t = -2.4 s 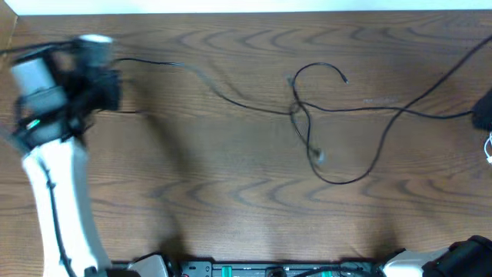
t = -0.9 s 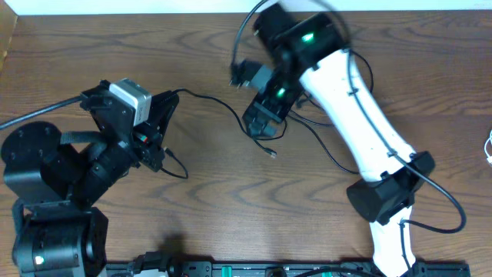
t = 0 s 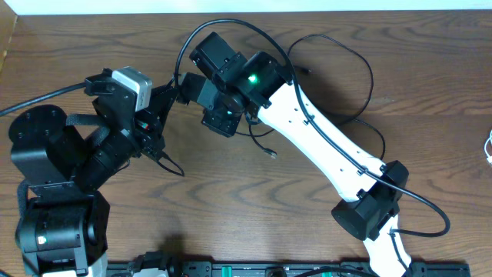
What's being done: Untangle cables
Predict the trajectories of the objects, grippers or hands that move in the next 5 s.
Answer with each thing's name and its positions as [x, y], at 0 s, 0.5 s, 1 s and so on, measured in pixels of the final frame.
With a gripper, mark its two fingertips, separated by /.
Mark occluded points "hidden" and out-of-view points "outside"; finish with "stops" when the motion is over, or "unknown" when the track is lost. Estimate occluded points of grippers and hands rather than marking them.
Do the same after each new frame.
short black cable: [223, 112] [222, 106] [222, 107] [223, 108] [220, 105] [220, 104] [226, 102] [298, 71] [438, 95] [455, 82] [444, 68]
long black cable: [326, 109] [326, 109] [326, 109] [326, 109] [326, 109] [326, 109] [326, 109] [321, 108] [335, 94] [366, 96] [376, 102]
robot's left gripper: [174, 89]/[175, 90] [174, 89]/[175, 90] [173, 87]/[175, 88] [165, 79]/[167, 81] [154, 79]/[156, 80] [152, 79]/[154, 80] [139, 75]/[166, 84] [128, 72]/[179, 90] [129, 76]/[180, 93] stops
robot's right gripper: [213, 119]/[213, 119] [214, 107]/[242, 84] [211, 99]/[245, 87] [240, 169]/[253, 133] [232, 121]/[245, 82] [209, 110]/[228, 79] [219, 104]/[219, 104] [317, 34]/[317, 34] outside outside outside

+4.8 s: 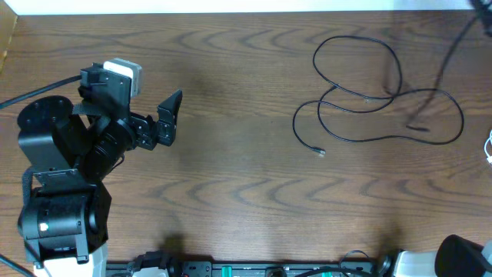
short black cable: [444, 68] hidden [470, 119] [463, 116] [432, 89] [453, 50] [453, 65] hidden hidden hidden [487, 165]
robot's left gripper: [131, 77]/[180, 92] [131, 78]/[180, 93] [135, 87]/[182, 101] [136, 92]/[183, 106] [136, 92]/[184, 106] [137, 93]/[184, 106] [137, 95]/[184, 108] [137, 95]/[184, 108] [138, 96]/[184, 108] [138, 96]/[184, 108] [139, 100]/[185, 112]

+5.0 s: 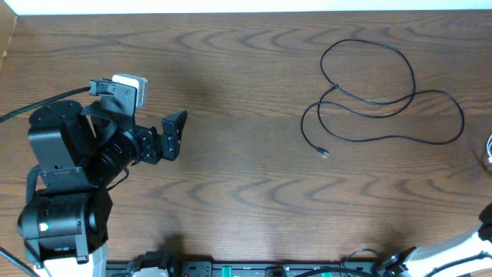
short black cable: [487, 165] [469, 122] [469, 122] [469, 122] [469, 122] [469, 122] [469, 122] [469, 122] hidden hidden [469, 122]
long black cable: [379, 102] [379, 102] [379, 102] [379, 102] [379, 102] [379, 101] [379, 101] [382, 100] [390, 102] [401, 105] [406, 112]
robot's left gripper: [139, 100]/[185, 112] [139, 101]/[185, 112] [138, 107]/[184, 117] [137, 113]/[182, 122] [142, 123]/[186, 134] [143, 128]/[187, 139] [145, 132]/[188, 143] [147, 132]/[190, 143] stops
robot's right gripper: outside outside [433, 76]/[466, 96] [365, 100]/[390, 123] [333, 133]/[364, 118] [345, 122]/[370, 99] [334, 99]/[365, 89] [341, 99]/[347, 98] [343, 105]/[343, 105] outside outside

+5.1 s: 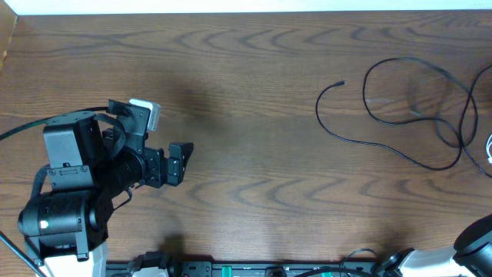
robot's right gripper: outside [438, 94]/[465, 122] [419, 116]/[448, 141] [410, 113]/[437, 136] [389, 115]/[421, 128] [390, 116]/[425, 110] [388, 117]/[418, 110] [391, 116]/[412, 113] [411, 119]/[426, 121] [420, 121]/[420, 121] outside

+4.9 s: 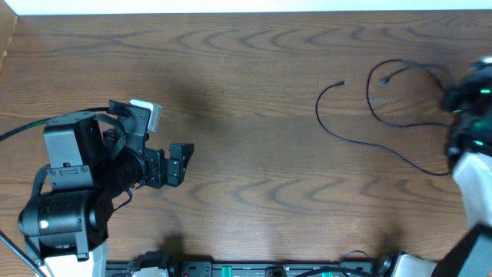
long black cable: [407, 114] [407, 116] [407, 116] [407, 116] [410, 113] [413, 109] [418, 107] [422, 107] [421, 107] [420, 111] [425, 114]
robot's left gripper: [150, 136]/[192, 146] [151, 138]/[192, 148] [151, 138]/[193, 149] [151, 139]/[193, 149] [154, 144]/[194, 152] [154, 144]/[194, 152] [154, 144]/[194, 152] [153, 143]/[194, 152] [149, 146]/[193, 157] [148, 164]/[193, 178] [148, 166]/[193, 180]
robot's right gripper: [473, 75]/[473, 75] outside [462, 122]/[475, 157] [391, 113]/[423, 129] [396, 130]/[431, 125] [401, 115]/[430, 111] [419, 113]/[443, 114] [429, 115]/[429, 115] outside outside outside

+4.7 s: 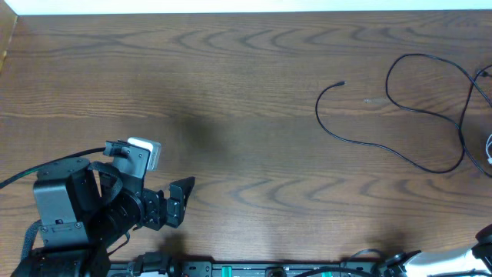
long black cable: [419, 112] [429, 115] [429, 115] [429, 115] [429, 114] [431, 115] [437, 117] [444, 125] stops
robot's left gripper: [148, 166]/[193, 180] [148, 166]/[193, 180] [149, 167]/[193, 181] [149, 171]/[193, 185] [150, 173]/[194, 186] [150, 173]/[194, 186] [150, 173]/[194, 186] [150, 174]/[194, 188] stops
robot's right gripper: outside [469, 80]/[479, 101] [370, 126]/[395, 138] [339, 146]/[366, 134] [351, 149]/[372, 133] [362, 129]/[369, 125] [390, 124]/[390, 124] [488, 111]/[488, 111] [472, 105]/outside [399, 130]/[434, 132] [399, 136]/[433, 136]

